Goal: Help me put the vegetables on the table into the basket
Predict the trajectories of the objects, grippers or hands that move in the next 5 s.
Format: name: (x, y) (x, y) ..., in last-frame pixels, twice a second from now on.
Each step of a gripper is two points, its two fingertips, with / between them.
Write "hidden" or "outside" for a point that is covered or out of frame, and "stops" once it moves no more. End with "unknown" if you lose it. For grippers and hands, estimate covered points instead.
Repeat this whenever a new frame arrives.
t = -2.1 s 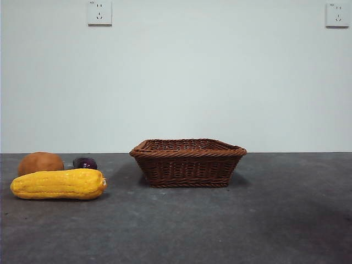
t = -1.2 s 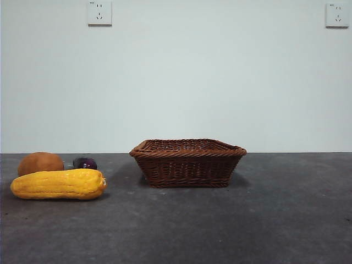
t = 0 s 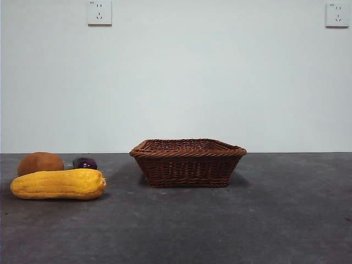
brown wicker basket: (188, 162) (188, 162) (188, 162) (188, 162) (189, 162) (196, 151) (219, 52) (241, 22) (252, 60) (254, 89) (255, 105)
left gripper: outside outside outside outside outside (18, 4)/(0, 19) (21, 20)/(0, 37) (25, 25)/(0, 44) (29, 41)/(4, 62) (42, 92)/(25, 102) (62, 165)/(60, 152)
right gripper: outside outside (223, 70)/(260, 89) (209, 129)/(245, 142) (204, 151)/(238, 164) (220, 142)/(225, 144) (237, 47)/(242, 48) outside (270, 51)/(277, 52) (273, 79)/(280, 80) (277, 92)/(284, 93)

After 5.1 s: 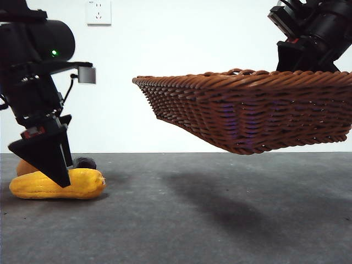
brown wicker basket: (255, 109) (255, 109) (252, 113) (234, 115) (218, 113) (217, 117) (214, 115) (228, 115) (233, 117) (234, 120) (235, 121)
yellow corn cob: (58, 184) (56, 178) (53, 166) hidden (178, 62) (186, 87) hidden (216, 114) (224, 117) (233, 119) (236, 120)
brown potato: (41, 168) (41, 168) (41, 168) (41, 168) (41, 168) (41, 168) (41, 168) (41, 168) (41, 168) (41, 168) (41, 155)
left gripper: (67, 186)/(69, 167) (67, 187)/(67, 172) (64, 170)/(64, 157) outside (197, 59)/(171, 59) (206, 87)/(181, 83) (210, 89)/(179, 93) (108, 27)/(68, 30) (50, 91)/(53, 88) (16, 171)/(63, 163) (24, 161)/(59, 157)
right gripper: (278, 96)/(285, 97) (278, 96)/(285, 98) (273, 97)/(280, 99) (253, 94)/(260, 95) (237, 90)/(244, 92) (236, 92)/(242, 94) (233, 90)/(240, 92) (243, 97)/(249, 98) (245, 101)/(251, 101) stops

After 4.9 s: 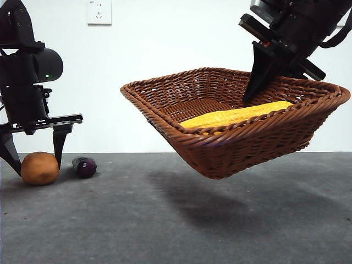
brown wicker basket: (234, 120) (219, 128) (189, 138) (191, 138) (202, 136) (219, 131) (233, 135) (232, 134) (233, 136) (221, 132) (207, 134)
yellow corn cob: (236, 120) (213, 125) (171, 135) hidden hidden hidden hidden hidden (234, 133) hidden (201, 135)
brown potato: (40, 168) (71, 89) (131, 54) (156, 113) (173, 116) (191, 112) (206, 117) (205, 116) (207, 118) (195, 116) (182, 118)
purple eggplant: (85, 167) (85, 167) (85, 167) (85, 167) (85, 167) (85, 167) (83, 167) (80, 153) (90, 87) (149, 9) (178, 57)
left gripper: (23, 177)/(58, 170) (66, 87)/(80, 89) (149, 53)/(124, 53) (166, 89)/(142, 97) (120, 81)/(124, 92) (56, 120)/(100, 113) (56, 168)/(99, 162) (62, 157)/(92, 154) (77, 88)/(99, 87) (143, 18)/(148, 1) (177, 74)/(188, 43)
right gripper: (244, 102)/(250, 103) (232, 108)/(239, 109) (209, 113)/(216, 115) (211, 114)/(218, 116) (220, 114)/(227, 115) (234, 112)/(241, 114) (245, 117)/(252, 118) (243, 116)/(250, 118) (244, 118)/(251, 120) (238, 116)/(244, 117) (224, 117)/(231, 118)

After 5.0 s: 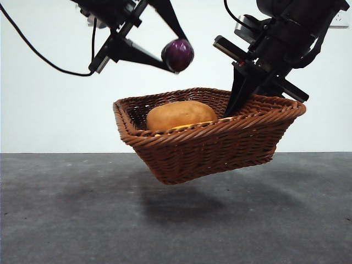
brown wicker basket: (207, 134) (203, 137) (197, 139) (201, 138) (261, 142) (298, 159) (296, 175) stops
yellow corn cob: (201, 135) (200, 136) (194, 137) (195, 136) hidden hidden hidden hidden hidden hidden hidden
brown potato: (182, 118) (177, 122) (160, 125) (164, 124) (230, 129) (274, 147) (274, 160) stops
purple eggplant: (178, 56) (183, 82) (205, 115) (211, 119) (270, 125) (312, 145) (309, 164) stops
left gripper: (177, 73)/(188, 42) (175, 94)/(192, 66) (178, 95)/(208, 57) (125, 25)/(151, 0) outside outside outside outside outside outside outside
right gripper: (224, 117)/(231, 118) (219, 120)/(225, 121) (216, 117)/(223, 118) (220, 118)/(226, 119) (284, 123)/(290, 124) (326, 146)/(332, 148) (321, 148)/(333, 152) (314, 111)/(335, 118) outside outside outside

